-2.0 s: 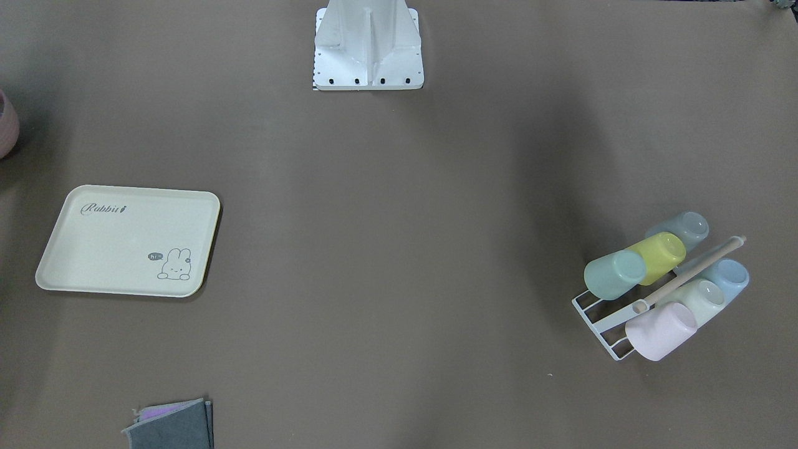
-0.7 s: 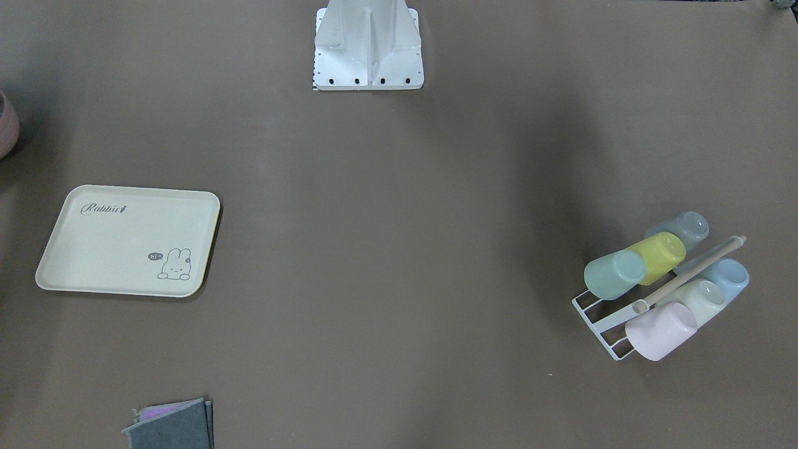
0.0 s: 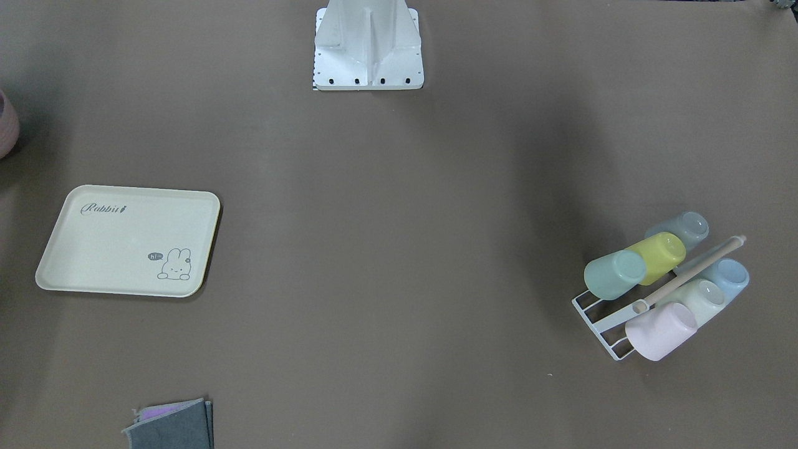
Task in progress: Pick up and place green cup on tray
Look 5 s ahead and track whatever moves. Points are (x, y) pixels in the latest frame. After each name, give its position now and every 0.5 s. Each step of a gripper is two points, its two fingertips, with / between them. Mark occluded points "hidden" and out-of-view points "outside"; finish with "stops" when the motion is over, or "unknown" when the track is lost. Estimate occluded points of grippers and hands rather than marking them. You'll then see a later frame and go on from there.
robot's left gripper: outside outside outside outside outside outside/(776, 193) (704, 215)/(693, 191) (633, 227)/(645, 200) (618, 239)/(641, 210) (606, 249)/(639, 218) (603, 266)/(636, 236)
robot's right gripper: outside outside outside outside outside outside outside (8, 205)/outside (54, 219)/(7, 221) (63, 225)/(23, 227) (65, 228)/(38, 230)

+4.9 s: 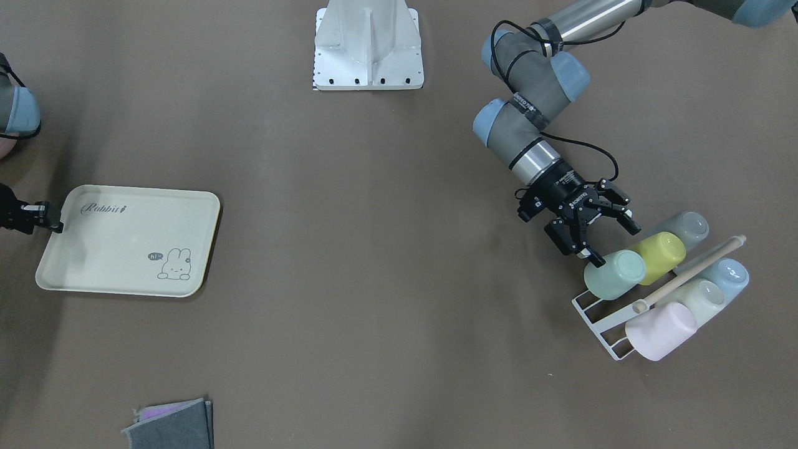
cream rabbit tray: (130, 241) (134, 236) (139, 231) (148, 228) (191, 232) (260, 233) (310, 227) (344, 215) (378, 202) stops
robot's left gripper: (603, 263)/(636, 233) (604, 273)/(637, 244) (606, 280)/(639, 251) (608, 283)/(640, 254) (609, 288)/(641, 259) (607, 293)/(640, 264) (608, 297)/(640, 268) (606, 299)/(638, 269) (607, 300)/(639, 271) (614, 299)/(638, 278) (614, 299)/(639, 277)
robot's right gripper: (65, 228)/(36, 229) (68, 232)/(43, 234) (60, 233)/(57, 233) (72, 230)/(69, 231) (106, 238)/(104, 239) (184, 237)/(182, 237) (257, 222)/(255, 223) (296, 210)/(294, 210) (307, 202)/(305, 203) stops

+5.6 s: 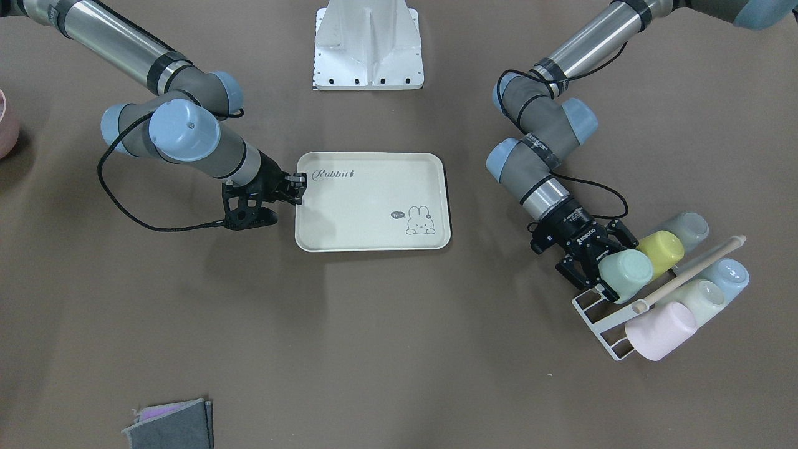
mint green cup: (622, 274) (628, 273) (633, 269) (640, 261) (645, 247) (624, 240) (602, 232) (578, 224) (525, 212) (472, 201) (420, 195)
robot's left gripper: (617, 298)/(643, 277) (618, 298)/(647, 278) (624, 294)/(653, 275) (627, 286)/(657, 267) (632, 272)/(664, 253) (631, 264)/(663, 246) (603, 253)/(636, 238) (558, 243)/(587, 239) (502, 228)/(518, 232) (457, 212)/(457, 210) (407, 218)/(394, 199)
robot's right gripper: (302, 201)/(300, 201) (305, 200)/(302, 200) (299, 206)/(264, 211) (203, 219)/(158, 223) (8, 186)/outside outside outside outside outside stops

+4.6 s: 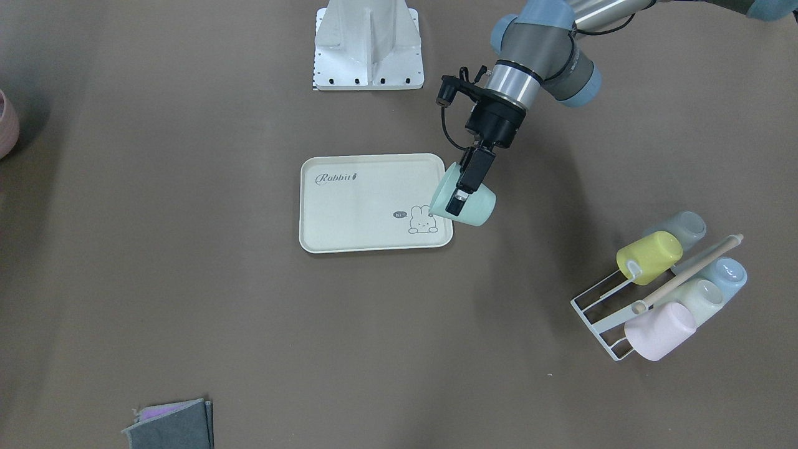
mint green cup: (463, 198) (410, 195) (372, 191) (374, 187) (376, 183) (378, 182) (378, 184) stops
robot's left gripper: (449, 213)/(446, 208) (398, 217)/(384, 197) (365, 212)/(350, 188) (367, 209)/(354, 184) (373, 202)/(362, 176) (370, 197)/(359, 171) (371, 200)/(360, 173) (372, 206)/(360, 180) (371, 207)/(361, 182) (371, 207)/(361, 182) (378, 210)/(364, 175)

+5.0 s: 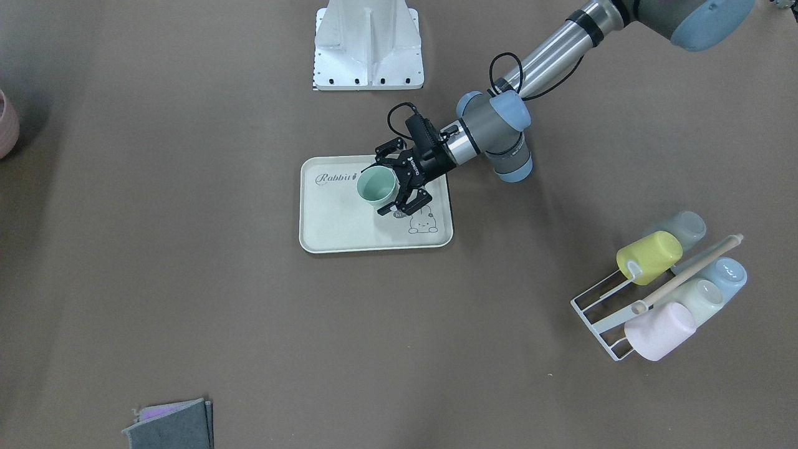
robot's left gripper: (378, 209)/(364, 174) (383, 204)/(369, 169) (383, 196)/(368, 161) (375, 198)/(358, 162) (410, 240)/(387, 207) (488, 287)/(457, 262) (554, 300)/(516, 280) (619, 306)/(563, 284) (727, 278)/(661, 255) outside/(760, 206) outside

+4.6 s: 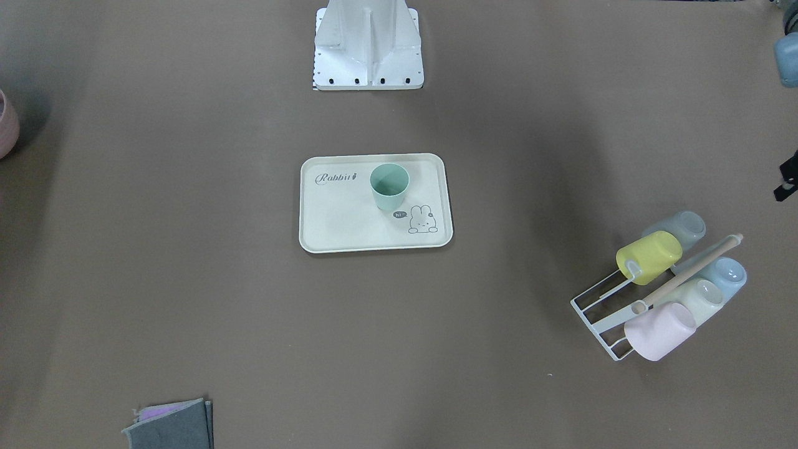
robot's left gripper: outside/(778, 197) outside outside outside outside outside outside stops

